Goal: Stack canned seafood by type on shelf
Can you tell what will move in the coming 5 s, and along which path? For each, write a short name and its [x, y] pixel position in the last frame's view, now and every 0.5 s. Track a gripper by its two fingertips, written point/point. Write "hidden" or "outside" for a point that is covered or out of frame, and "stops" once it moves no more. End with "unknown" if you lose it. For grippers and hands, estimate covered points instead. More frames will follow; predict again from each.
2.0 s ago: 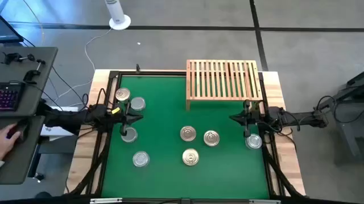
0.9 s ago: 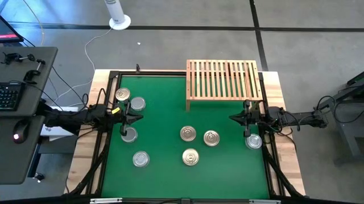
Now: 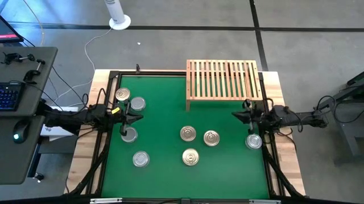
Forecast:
gold pull-tab can: [212, 138] [212, 138] [212, 138] [212, 138] [212, 138] [206, 142] [200, 144] [194, 144] [188, 144] [184, 146] [183, 144]
gold pull-tab can: [191, 157] [191, 157] [191, 157] [191, 157] [191, 157] [191, 157] [190, 158] [188, 159] [187, 161] [186, 163] [185, 164]
robot's left gripper: [143, 117]/[143, 117] [143, 117]/[143, 117] [143, 116]/[143, 116] [142, 108]/[142, 108] [142, 108]/[142, 108] [142, 108]/[142, 108] [144, 111]/[144, 111] [148, 120]/[148, 120] [152, 133]/[152, 133] [167, 141]/[167, 141] [178, 151]/[178, 151]
robot's right gripper: [233, 111]/[233, 111] [230, 122]/[230, 122] [218, 136]/[219, 128] [218, 143]/[220, 131] [218, 144]/[218, 131] [208, 150]/[208, 137] [197, 154]/[198, 141] [194, 153]/[195, 140] [191, 152]/[193, 139] [186, 154]/[187, 141] [184, 152]/[186, 139]

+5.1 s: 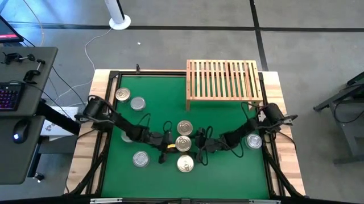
gold pull-tab can: [183, 143] [183, 143] [183, 143] [184, 144] [184, 143] [184, 143] [183, 143] [183, 143] [182, 143] [178, 140] [173, 136]
robot's left gripper: [179, 151]/[179, 151] [173, 153]/[173, 153] [177, 142]/[177, 142] [180, 141]/[180, 141] [179, 140]/[179, 140] [178, 139]/[178, 139] [177, 140]/[177, 140] [177, 140]/[177, 140] [177, 140]/[177, 140] [180, 139]/[180, 139] [169, 134]/[169, 134]
robot's right gripper: [184, 152]/[186, 138] [184, 152]/[186, 139] [184, 151]/[186, 138] [183, 149]/[186, 136] [185, 151]/[187, 139] [184, 151]/[186, 138] [184, 151]/[186, 138] [184, 152]/[187, 137] [182, 151]/[184, 137] [176, 153]/[178, 140] [180, 149]/[182, 138]

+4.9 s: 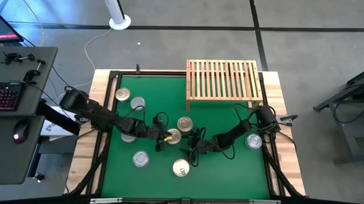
gold pull-tab can: [173, 137] [174, 137] [177, 137] [176, 137] [177, 137] [179, 140] [181, 142] [183, 141] [188, 138] [190, 95] [191, 64]
robot's left gripper: [171, 135]/[171, 135] [169, 135]/[169, 135] [175, 141]/[175, 141] [178, 143]/[178, 143] [166, 133]/[166, 133] [174, 139]/[174, 139] [176, 140]/[176, 140] [169, 133]/[169, 133] stops
robot's right gripper: [179, 149]/[182, 138] [178, 148]/[180, 137] [176, 145]/[179, 132] [175, 145]/[178, 132] [176, 146]/[179, 132] [177, 147]/[180, 133] [177, 149]/[181, 135] [181, 151]/[185, 137] [186, 146]/[189, 130] [187, 84]/[194, 72] [187, 68]/[196, 59]

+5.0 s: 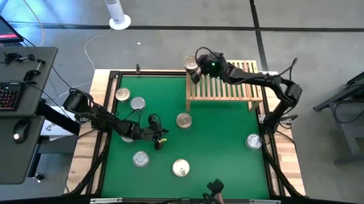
robot's left gripper: [169, 132]/[169, 132] [169, 132]/[169, 132] [169, 132]/[169, 132] [177, 118]/[177, 118] [190, 65]/[190, 65] [192, 61]/[192, 61] [191, 63]/[191, 63] [191, 61]/[191, 61] [191, 59]/[191, 59] [193, 70]/[193, 70] [182, 61]/[182, 61]
robot's right gripper: [187, 69]/[196, 60] [188, 68]/[197, 59] [189, 71]/[197, 63] [190, 73]/[198, 64] [190, 72]/[199, 63] [190, 72]/[198, 63] [195, 74]/[203, 65] [201, 76]/[209, 66] [205, 82]/[213, 70] [206, 116]/[209, 102] [207, 119]/[212, 104]

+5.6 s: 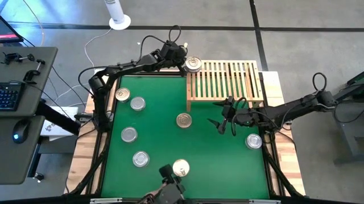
robot's left gripper: [187, 58]/[187, 58] [190, 56]/[190, 56] [181, 62]/[181, 62] [187, 62]/[187, 62] [181, 60]/[181, 60] [184, 103]/[184, 103] [174, 146]/[174, 146] [172, 178]/[172, 178] [175, 181]/[175, 181] [176, 171]/[176, 171] [176, 175]/[176, 175]
robot's right gripper: [207, 118]/[213, 103] [207, 118]/[213, 103] [208, 116]/[214, 102] [208, 113]/[216, 99] [208, 116]/[215, 102] [205, 143]/[206, 128] [200, 171]/[199, 156] [191, 177]/[191, 162] [187, 177]/[188, 162] stops

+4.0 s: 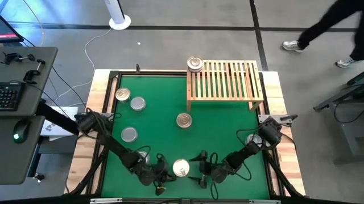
gold pull-tab can: [181, 168] [183, 168] [185, 168] [188, 168] [190, 166] [192, 165] [194, 147] [195, 105] [196, 63] stops
robot's left gripper: [175, 181]/[175, 181] [176, 171]/[176, 171] [176, 175]/[176, 175] [181, 169]/[181, 169] [182, 168]/[182, 168] [179, 166]/[179, 166] [176, 163]/[176, 163] [182, 157]/[182, 157] [178, 115]/[178, 115] [177, 64]/[177, 64] [194, 49]/[194, 49]
robot's right gripper: [187, 177]/[188, 162] [186, 177]/[188, 161] [186, 177]/[187, 161] [186, 176]/[187, 161] [185, 176]/[187, 160] [188, 176]/[190, 161] [196, 168]/[199, 153] [190, 120]/[194, 105] [192, 71]/[198, 59] [191, 63]/[197, 53] [192, 65]/[198, 55]

